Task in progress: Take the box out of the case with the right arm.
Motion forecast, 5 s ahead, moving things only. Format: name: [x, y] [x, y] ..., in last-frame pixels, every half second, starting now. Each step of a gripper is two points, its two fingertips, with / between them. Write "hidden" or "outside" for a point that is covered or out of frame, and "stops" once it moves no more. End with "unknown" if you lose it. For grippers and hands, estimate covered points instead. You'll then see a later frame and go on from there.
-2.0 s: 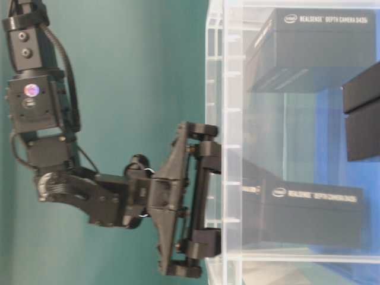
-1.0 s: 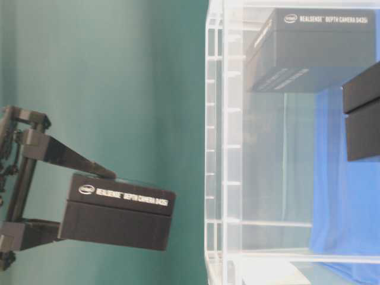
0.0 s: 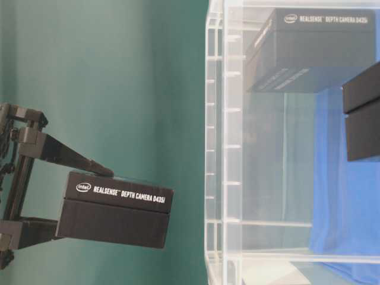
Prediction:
black RealSense camera box: [115, 210] [115, 209] [115, 209] [111, 215] [102, 227] [80, 245] [71, 254] [132, 261] [290, 268] [347, 269] [356, 266]
robot's right gripper: [91, 226]/[104, 174] [92, 226]/[104, 175] [92, 226]/[104, 174] [90, 228]/[103, 176] [80, 242]/[95, 184] [49, 271]/[72, 194] outside/[49, 194] outside/[80, 198] outside/[267, 232] outside outside

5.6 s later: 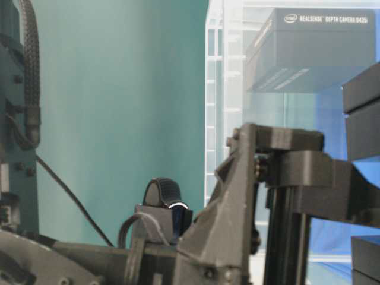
robot's right gripper: outside outside outside/[251, 218] outside/[240, 176] [193, 116]/outside outside outside outside outside outside outside

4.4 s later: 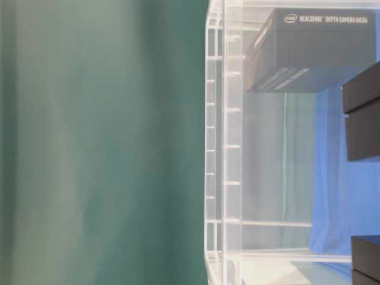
robot's right gripper: outside outside outside [179, 90]/[187, 27] [180, 93]/[189, 28] [180, 93]/[189, 28] [179, 93]/[188, 28] [180, 93]/[189, 28] [191, 93]/[198, 28] [224, 92]/[228, 28] [264, 96]/[267, 32]

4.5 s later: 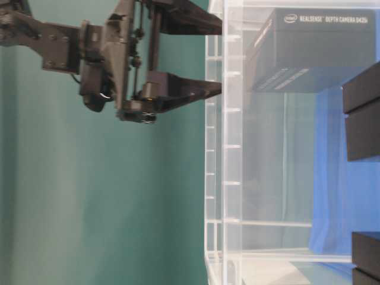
black RealSense camera box: [311, 50] [311, 49] [311, 48] [310, 46] [309, 45] [247, 42] [178, 41] [138, 37] [118, 34] stops
robot's right gripper: [223, 92]/[228, 28] [263, 96]/[266, 32] [270, 97]/[272, 33] [272, 80]/[272, 32] [271, 78]/[271, 31] [212, 75]/[210, 27] [141, 73]/[140, 25] [92, 67]/[91, 18] [89, 65]/[88, 16] stops

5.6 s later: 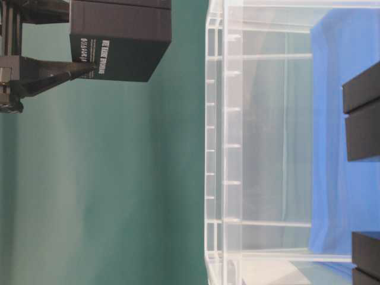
black RealSense camera box: [119, 34] [119, 34] [119, 33] [100, 22] [82, 12] [129, 11] [176, 10] [214, 9] hidden hidden [366, 2]
robot's right gripper: [89, 65]/[88, 16] [89, 65]/[88, 16] [88, 65]/[87, 15] [72, 55]/outside [34, 9]/outside outside outside outside outside outside outside

